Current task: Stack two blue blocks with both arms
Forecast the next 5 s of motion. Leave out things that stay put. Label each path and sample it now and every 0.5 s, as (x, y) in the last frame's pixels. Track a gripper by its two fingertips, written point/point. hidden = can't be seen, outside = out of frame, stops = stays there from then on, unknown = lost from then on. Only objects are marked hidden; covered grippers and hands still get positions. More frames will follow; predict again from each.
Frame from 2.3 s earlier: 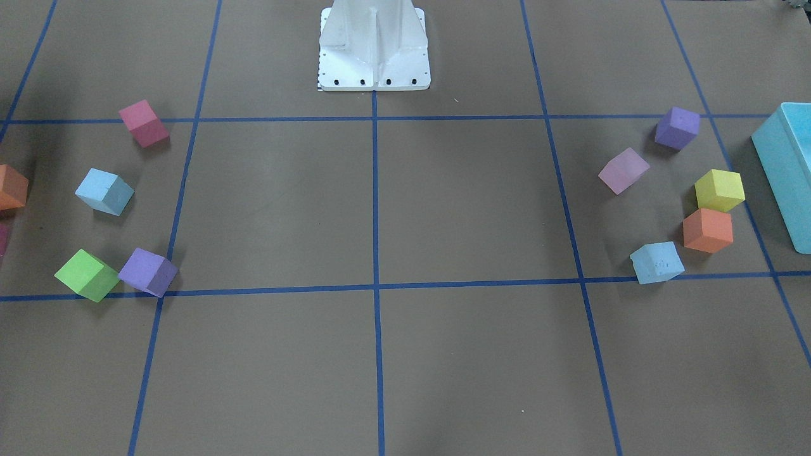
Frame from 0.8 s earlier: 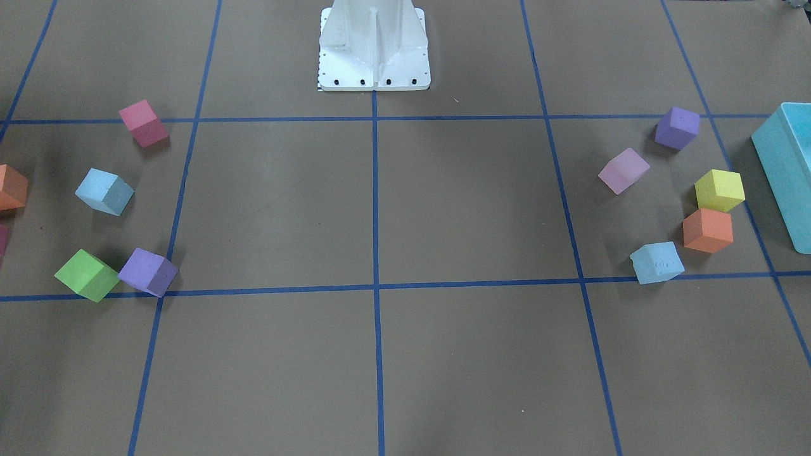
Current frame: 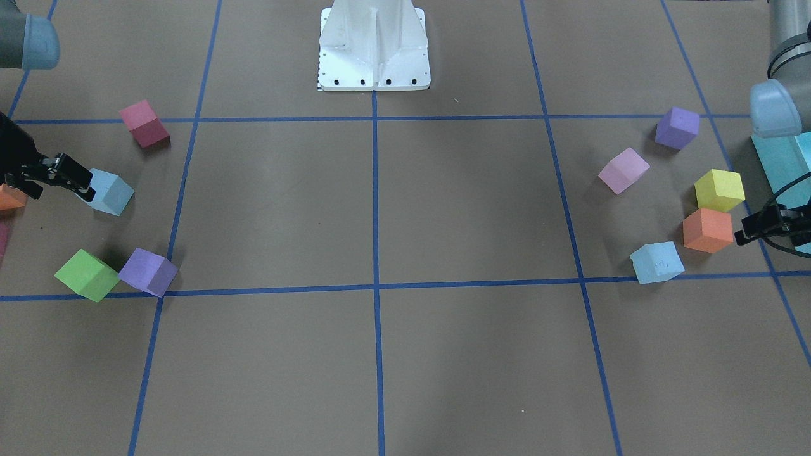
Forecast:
robot's left gripper: (790, 242)/(739, 240) (764, 242)/(715, 243) (743, 243)/(696, 247) (733, 243)/(687, 247) (732, 243)/(687, 246) (733, 241)/(688, 245) (733, 241)/(688, 245) (733, 241)/(688, 245) (731, 241)/(686, 246) (720, 251)/(676, 257) (707, 258)/(666, 263)
robot's right gripper: (91, 198)/(43, 196) (98, 207)/(53, 202) (103, 207)/(59, 201) (107, 202)/(64, 195) (119, 200)/(77, 193) (120, 196)/(78, 190) (111, 190)/(69, 187) (118, 197)/(77, 193) (121, 202)/(81, 198) (124, 203)/(88, 200) (127, 200)/(99, 199)

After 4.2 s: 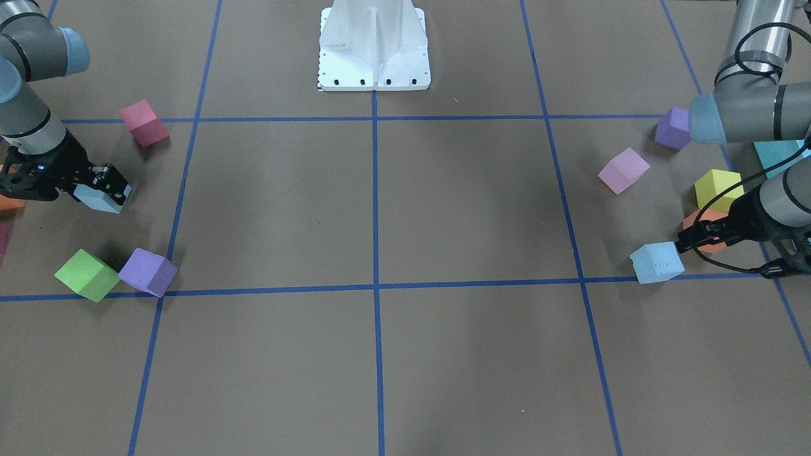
light blue block: (103, 191) (108, 188) (114, 186) (128, 185) (147, 185) (192, 182) (237, 178) (283, 179) (328, 191) (355, 210) (367, 211)
light blue block: (656, 262) (656, 262) (656, 262) (656, 262) (656, 262) (653, 264) (650, 265) (643, 264) (621, 256) (588, 258) (576, 256)
robot's left gripper: (725, 243)/(681, 249) (715, 257)/(672, 262) (701, 257)/(659, 263) (688, 256)/(647, 263) (679, 257)/(642, 263) (672, 258)/(642, 263) (666, 262)/(641, 266) (653, 262)/(628, 265) (632, 253)/(606, 257) (597, 252)/(572, 258) (580, 249)/(554, 256)
robot's right gripper: (123, 202)/(84, 199) (124, 203)/(93, 200) (129, 198)/(103, 197) (144, 194)/(119, 193) (163, 195)/(137, 195) (197, 195)/(169, 195) (245, 185)/(217, 186) (295, 185)/(268, 186) (340, 199)/(314, 198) (367, 221)/(342, 220) (381, 226)/(356, 227)

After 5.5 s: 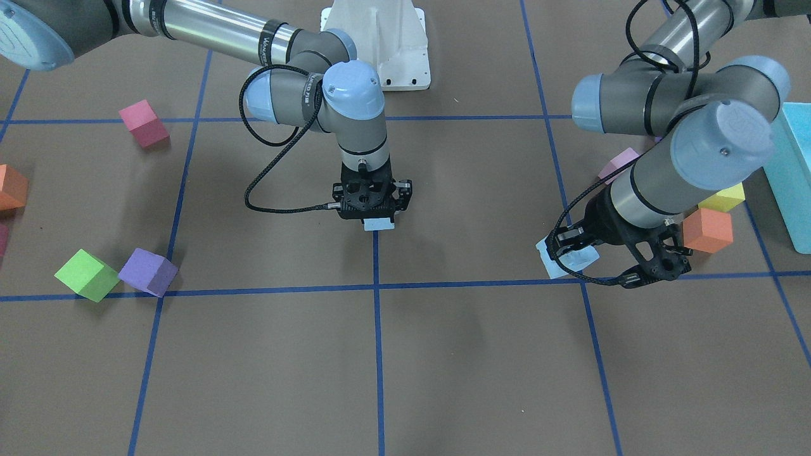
light blue block: (568, 255) (565, 253) (563, 252) (522, 251) (478, 242) (440, 227) (403, 213) (390, 206) (385, 202) stops
robot's left gripper: (578, 248)/(552, 255) (578, 248)/(552, 254) (576, 246)/(550, 253) (543, 244)/(515, 249) (476, 246)/(446, 245) (435, 233)/(407, 230) (413, 214)/(386, 212) (402, 205)/(376, 202) (399, 203)/(372, 200) (400, 202)/(367, 198) (406, 200)/(359, 194)
robot's right gripper: (390, 221)/(366, 222) (391, 220)/(365, 221) (397, 217)/(352, 219) (341, 226)/(293, 228) (262, 246)/(209, 247) (220, 251)/(164, 253) (211, 252)/(154, 253) stops

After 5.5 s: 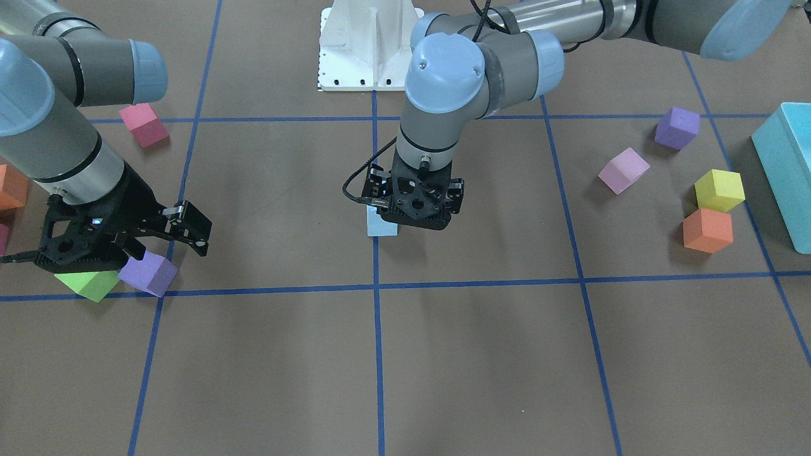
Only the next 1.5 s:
robot's left gripper: (433, 220)/(383, 211) (534, 264)/(478, 251) (744, 294)/(679, 275) outside
robot's right gripper: (203, 252)/(145, 256) (109, 267)/(43, 275) outside outside

